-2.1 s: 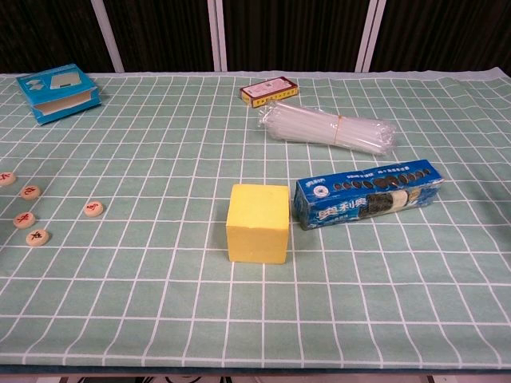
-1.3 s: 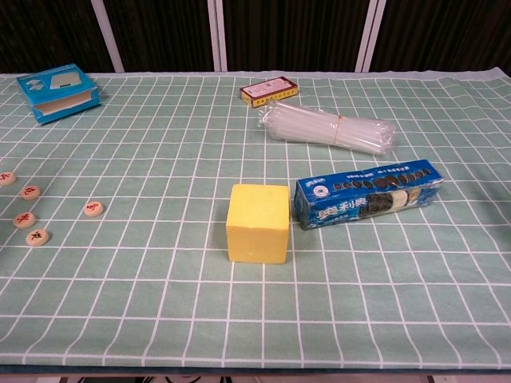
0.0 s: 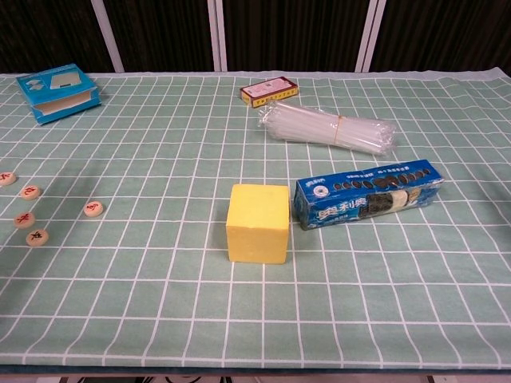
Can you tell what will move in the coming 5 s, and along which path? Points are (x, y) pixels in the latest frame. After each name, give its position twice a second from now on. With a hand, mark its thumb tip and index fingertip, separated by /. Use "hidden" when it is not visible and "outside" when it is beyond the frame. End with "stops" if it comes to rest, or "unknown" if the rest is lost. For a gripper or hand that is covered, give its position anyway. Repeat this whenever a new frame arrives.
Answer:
round wooden chess piece with black character: (38, 238) (38, 238) (38, 238) (37, 238) (29, 231) (13, 213) (7, 208) (15, 212) (23, 215) stops
left robot hand: outside (0, 239)/(22, 209) (16, 249)/(40, 223) (27, 250)/(46, 229) (22, 240)/(38, 222) (7, 223)/(21, 205) (2, 217)/(15, 200) (9, 220)/(23, 204) (16, 223)/(31, 207) stops

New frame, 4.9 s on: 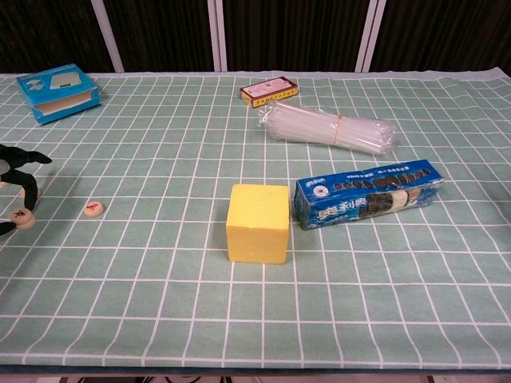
left robot hand: (14, 225)/(30, 208) (17, 223)/(33, 208) (14, 224)/(32, 207) (15, 231)/(34, 208) (16, 231)/(34, 209) (19, 227)/(38, 203) (34, 214)/(60, 183) (70, 201)/(94, 171) (91, 215)/(110, 193) (90, 217)/(107, 198) (91, 218)/(104, 203)

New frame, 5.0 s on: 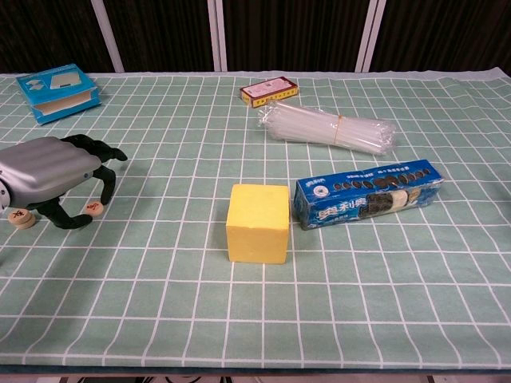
round wooden chess piece with red character: (93, 209) (91, 208) (89, 208) (69, 188) (22, 192) (6, 203) (12, 211) (15, 211) stops
left robot hand: (91, 218)/(104, 203) (89, 217)/(101, 202) (86, 216)/(99, 202) (67, 196)/(80, 181) (19, 202)/(33, 185) (3, 212)/(17, 196) (8, 220)/(23, 204) (12, 220)/(27, 204) (11, 220)/(29, 202) (6, 208)/(26, 187) (0, 185)/(20, 157)

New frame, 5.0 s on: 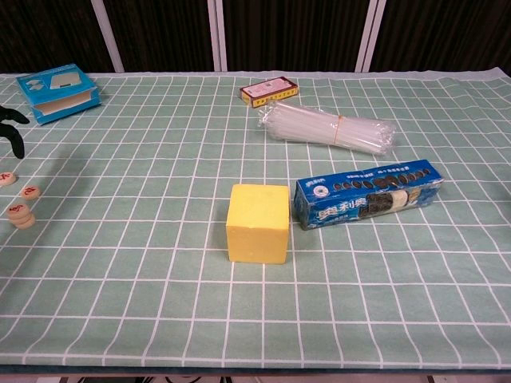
round wooden chess piece with red character: (30, 192) (30, 192) (30, 192) (30, 193) (28, 191) (14, 179) (4, 192) (9, 204) stops
left robot hand: (0, 185)/(20, 157) (14, 196)/(36, 167) (25, 199)/(40, 180) (25, 202)/(38, 186) (24, 199)/(37, 185) (11, 188)/(23, 173) (1, 201)/(13, 186) (3, 214)/(19, 197) (4, 211)/(17, 193) (1, 203)/(7, 178) outside

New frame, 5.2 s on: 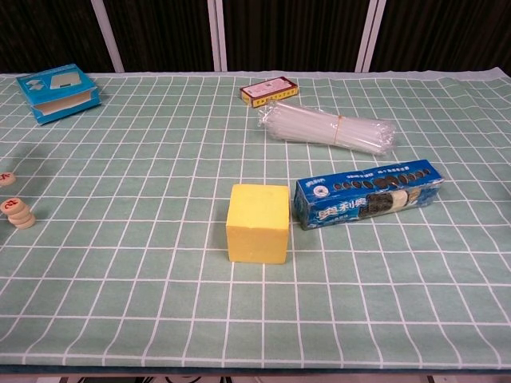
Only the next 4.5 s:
round wooden chess piece with red character: (6, 179) (6, 179) (6, 179) (2, 181) (2, 177) (7, 174) (10, 184) (10, 195) stops
left robot hand: outside (0, 185)/(6, 162) (3, 188)/(13, 173) (2, 189)/(9, 175) (1, 185)/(8, 171) (4, 182)/(16, 167) (6, 194)/(22, 177) (5, 204)/(22, 188) (2, 207)/(19, 191) (2, 209)/(21, 192)

